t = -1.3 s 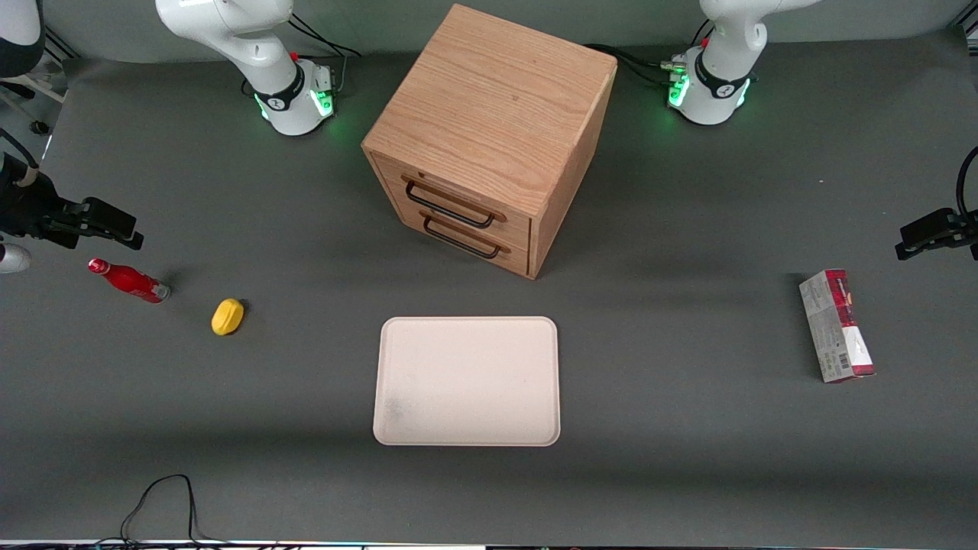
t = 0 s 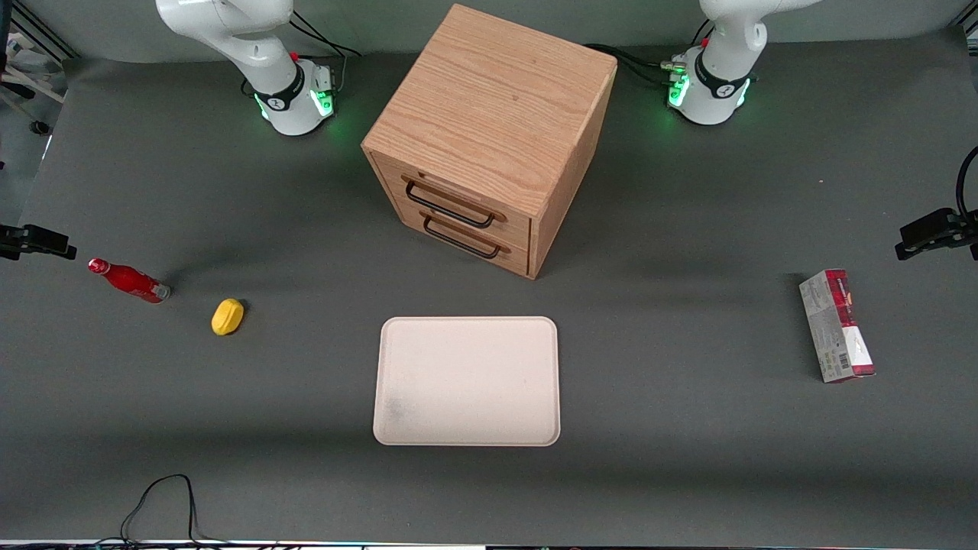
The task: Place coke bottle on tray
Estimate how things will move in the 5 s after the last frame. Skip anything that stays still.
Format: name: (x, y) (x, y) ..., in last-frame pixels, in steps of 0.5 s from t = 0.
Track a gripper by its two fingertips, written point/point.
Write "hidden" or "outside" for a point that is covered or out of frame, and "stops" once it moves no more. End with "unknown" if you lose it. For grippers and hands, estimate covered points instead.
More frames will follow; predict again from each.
red coke bottle: (131, 283) (131, 283) (131, 283) (131, 283) (131, 284) (125, 298) (141, 309) (256, 351) (371, 394) (385, 396) (393, 397)
gripper: (24, 256)/(75, 255) (73, 262)/(116, 258) (82, 264)/(123, 260) (91, 271)/(128, 267) (109, 277)/(125, 275) (93, 292)/(111, 291) (93, 279)/(114, 280) (260, 301)/(283, 304) (354, 381)/(373, 384) (372, 390)/(390, 393) (364, 393)/(398, 397)

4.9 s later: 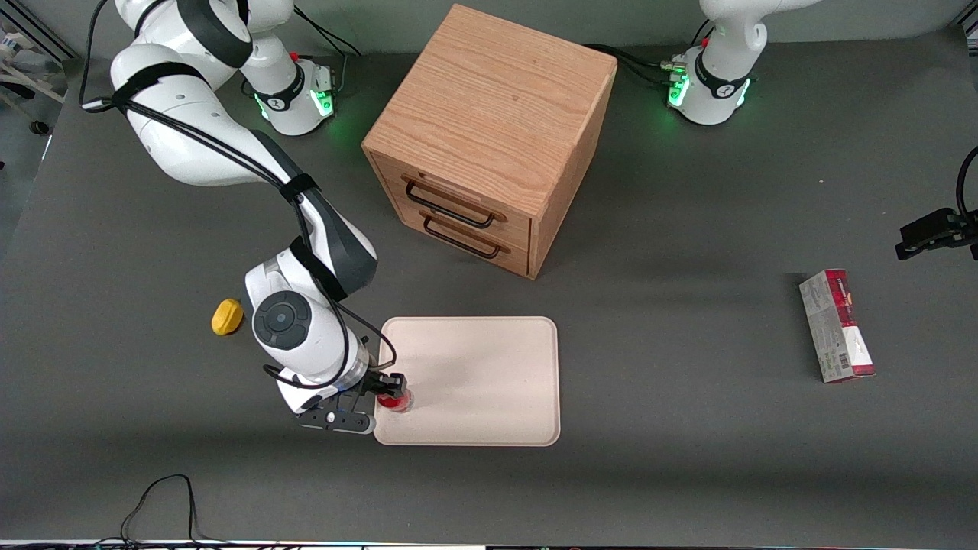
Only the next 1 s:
gripper: (366, 391)/(396, 395) (334, 387)/(383, 388) (191, 326)/(247, 321)

